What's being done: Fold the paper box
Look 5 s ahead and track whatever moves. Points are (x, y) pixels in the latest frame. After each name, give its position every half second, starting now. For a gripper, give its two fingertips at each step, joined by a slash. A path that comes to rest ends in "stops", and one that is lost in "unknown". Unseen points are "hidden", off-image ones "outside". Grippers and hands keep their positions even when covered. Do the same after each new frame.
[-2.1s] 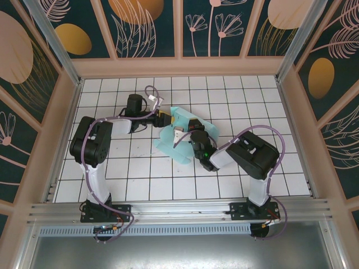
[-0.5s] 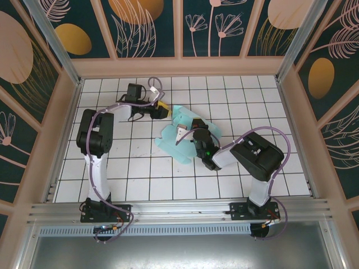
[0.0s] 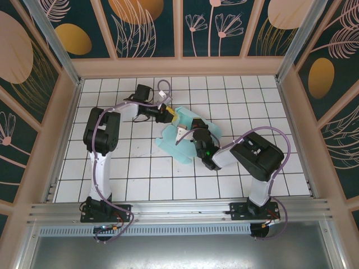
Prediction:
light turquoise paper box: (187, 135) (188, 134) (188, 134) (189, 133) (190, 133) (190, 133) (187, 133) (186, 134) (184, 139) (183, 144) (183, 144)
robot's left gripper: (175, 115)/(176, 118) (178, 118)/(179, 120) (178, 117)/(180, 119) (179, 117)/(182, 119) (181, 117)/(182, 118) (181, 118)/(181, 118) (181, 116)/(182, 116) (179, 117)/(179, 117) (173, 122)/(173, 122) (172, 129)/(172, 129) (173, 128)/(174, 128)
robot's right gripper: (196, 118)/(196, 118) (196, 118)/(196, 118) (196, 119)/(196, 118) (196, 118)/(196, 117) (197, 117)/(197, 117) (196, 119)/(197, 116) (189, 120)/(198, 110) (195, 107)/(213, 99) (202, 99)/(216, 100) (182, 109)/(193, 111) (175, 117)/(184, 118)

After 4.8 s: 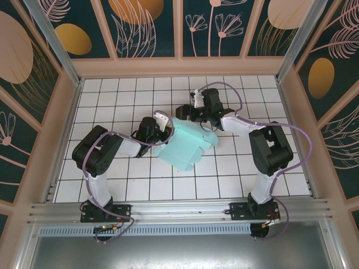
robot's left gripper: (173, 128)/(173, 128) (173, 127)/(175, 128) (173, 127)/(176, 129) (171, 127)/(176, 130) (173, 126)/(177, 128) (177, 124)/(179, 126) (177, 126)/(179, 127) (179, 126)/(179, 127) (180, 125)/(180, 126) (180, 125)/(181, 125) (178, 121)/(178, 121)
robot's right gripper: (176, 113)/(186, 114) (176, 119)/(184, 120) (177, 119)/(184, 120) (177, 119)/(184, 120) (177, 120)/(184, 120) (177, 121)/(184, 122) (178, 121)/(185, 123) (179, 120)/(185, 122) (190, 113)/(196, 116) (187, 120)/(191, 122) (198, 112)/(203, 115)

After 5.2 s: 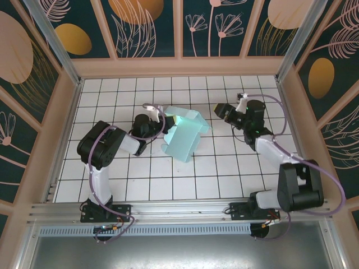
light turquoise paper box: (183, 132) (182, 123) (182, 118) (182, 118) (182, 119) (181, 119) (182, 118) (180, 117) (177, 114) stops
robot's left gripper: (174, 117)/(175, 117) (171, 109)/(172, 109) (173, 106)/(173, 106) (173, 106)/(173, 106) (171, 107)/(171, 107) (170, 107)/(170, 107) (169, 108)/(169, 108) (166, 107)/(166, 107) (160, 107)/(160, 107) stops
robot's right gripper: (215, 107)/(221, 110) (214, 119)/(219, 120) (200, 113)/(203, 114) (195, 110)/(196, 110) (196, 112)/(196, 112) (196, 113)/(196, 113) (195, 113)/(195, 113) (201, 107)/(207, 110) (188, 89)/(197, 91) (170, 89)/(178, 90) (172, 92)/(177, 93)

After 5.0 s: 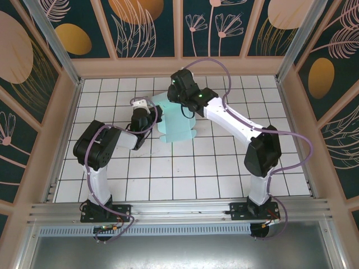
light turquoise paper box: (176, 114) (176, 114) (176, 114) (176, 115) (177, 117) (179, 121) stops
robot's left gripper: (158, 107)/(159, 107) (158, 107)/(159, 107) (158, 107)/(158, 107) (158, 107)/(158, 107) (160, 108)/(161, 108) (167, 108)/(168, 108) (168, 108)/(169, 108) (167, 109)/(168, 109) stops
robot's right gripper: (172, 92)/(177, 93) (174, 92)/(178, 93) (174, 93)/(176, 94) (172, 93)/(181, 95) (198, 89)/(210, 90) (202, 100)/(210, 99) (188, 112)/(193, 110) (187, 109)/(191, 108) (187, 108)/(192, 105) (191, 106)/(193, 105) (193, 104)/(193, 104)

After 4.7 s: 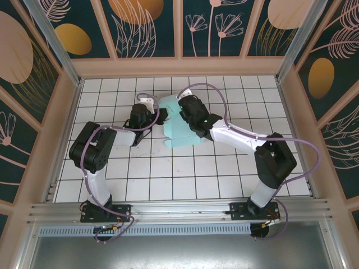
light turquoise paper box: (181, 120) (182, 120) (182, 120) (182, 119) (182, 119) (182, 119) (182, 119) (181, 119) (176, 120) (172, 120) (164, 129)
robot's left gripper: (167, 110)/(167, 110) (166, 111)/(167, 111) (167, 110)/(168, 110) (167, 111)/(168, 111) (168, 110)/(168, 110) (169, 110)/(169, 110) (170, 107)/(171, 107) (169, 106)/(169, 106) (162, 105)/(162, 105) (159, 105)/(159, 105) (148, 121)/(149, 121)
robot's right gripper: (192, 105)/(193, 104) (192, 104)/(193, 104) (192, 105)/(196, 103) (194, 103)/(196, 102) (196, 102)/(197, 101) (195, 102)/(198, 100) (184, 105)/(202, 98) (186, 98)/(207, 93) (199, 94)/(218, 93) (199, 98)/(218, 96) (200, 100)/(218, 98)

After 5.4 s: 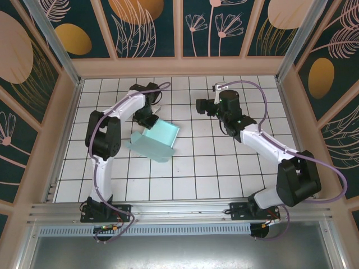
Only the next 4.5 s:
light turquoise paper box: (155, 141) (158, 137) (159, 135) (159, 134) (162, 132) (170, 123) (174, 118) (168, 115) stops
robot's left gripper: (146, 128)/(147, 128) (144, 125)/(152, 128) (138, 102)/(157, 106) (100, 113)/(119, 105) (102, 118)/(120, 110) (111, 114)/(128, 107) (112, 116)/(128, 108) (112, 115)/(128, 107) (111, 120)/(127, 110) (126, 126)/(136, 120)
robot's right gripper: (200, 100)/(219, 99) (202, 100)/(220, 99) (197, 103)/(215, 101) (170, 112)/(187, 106) (163, 123)/(179, 115) (192, 120)/(210, 118) (203, 126)/(216, 125) (179, 139)/(187, 137) (175, 133)/(186, 130) (195, 121)/(202, 122)

